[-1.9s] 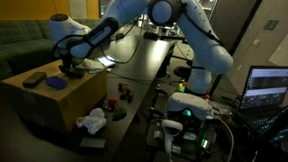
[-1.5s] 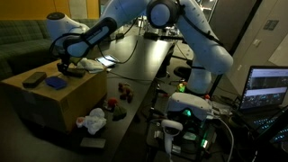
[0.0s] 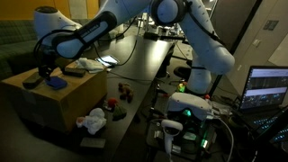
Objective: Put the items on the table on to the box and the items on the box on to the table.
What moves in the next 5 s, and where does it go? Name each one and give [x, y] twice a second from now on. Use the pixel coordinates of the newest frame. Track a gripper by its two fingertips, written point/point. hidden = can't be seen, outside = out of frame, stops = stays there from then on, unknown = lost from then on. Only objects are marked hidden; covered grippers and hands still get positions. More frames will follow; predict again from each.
blue sponge: [56, 83] [56, 83] [56, 83] [56, 83] [57, 83] [60, 82] [69, 83] [81, 89] [95, 102] [103, 116] [105, 123]
gripper: [62, 71]/[49, 79] [63, 76]/[50, 83] [65, 79]/[53, 87] [64, 80]/[53, 87] [62, 81]/[53, 86] [63, 83]/[59, 86] [72, 85]/[71, 86] [85, 90]/[84, 91] [98, 105]/[97, 107] [107, 119]/[106, 120] [106, 126]/[106, 128]

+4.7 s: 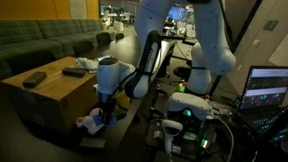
blue sponge: [105, 120] [105, 125] [106, 130] [106, 132] [107, 133] stops
gripper: [107, 122]/[107, 124] [105, 127]/[104, 129] [107, 130]/[106, 132] [110, 132]/[109, 134] [108, 125]/[105, 133] [101, 118]/[96, 130] [95, 127]/[91, 141] [96, 134]/[92, 149] [96, 138]/[93, 154] [95, 141]/[92, 156] [93, 139]/[89, 154]

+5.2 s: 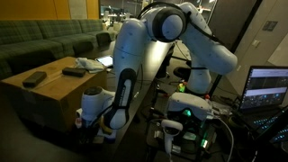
dark whiteboard eraser: [91, 141] [91, 141] [91, 141] [91, 141] [90, 142] [89, 141] [89, 137] [88, 121] [84, 99] [73, 83] [64, 79]
gripper: [92, 137]/[88, 151] [92, 135]/[88, 149] [93, 134]/[90, 148] [96, 136]/[93, 149] [94, 140]/[92, 148] [91, 140]/[89, 149] [94, 133]/[93, 143] [93, 117]/[92, 127] [89, 96]/[86, 105] [79, 79]/[75, 87] [69, 76]/[66, 83]

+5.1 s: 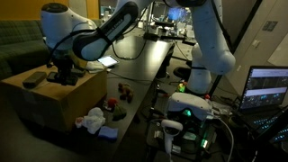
gripper: [68, 77]/[64, 84] [67, 80]/[63, 88] [68, 81]/[65, 88] [69, 76]/[64, 87] [66, 69]/[59, 80] [60, 65]/[50, 75] [55, 66]/[43, 75] [49, 70]/[35, 79] [42, 72]/[26, 81] [39, 73]/[22, 81] [43, 73]/[24, 81]

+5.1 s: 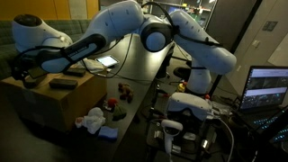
dark whiteboard eraser: [35, 80] [35, 80] [35, 80] [35, 80] [35, 77] [27, 74] [23, 70] [34, 71] [44, 72] [64, 81] [76, 90]
gripper: [43, 73]/[24, 80] [42, 71]/[22, 77] [43, 75]/[23, 80] [46, 75]/[28, 79] [41, 75]/[33, 77] [33, 76]/[27, 78] [24, 69]/[18, 72] [35, 69]/[31, 72] [52, 72]/[49, 76] [70, 79]/[68, 83] [82, 89]/[81, 92]

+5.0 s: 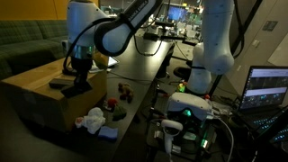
dark whiteboard eraser: [76, 90] [78, 106] [76, 123] [73, 135] [73, 136] [86, 142] stops
gripper: [82, 89]/[81, 92] [83, 104]/[82, 108] [83, 123]/[82, 127] [80, 134]/[80, 139] [78, 133]/[78, 139] [76, 127]/[76, 140] [80, 117]/[77, 131] [90, 108]/[85, 121] [98, 109]/[92, 121] [98, 110]/[90, 121] [100, 112]/[92, 123]

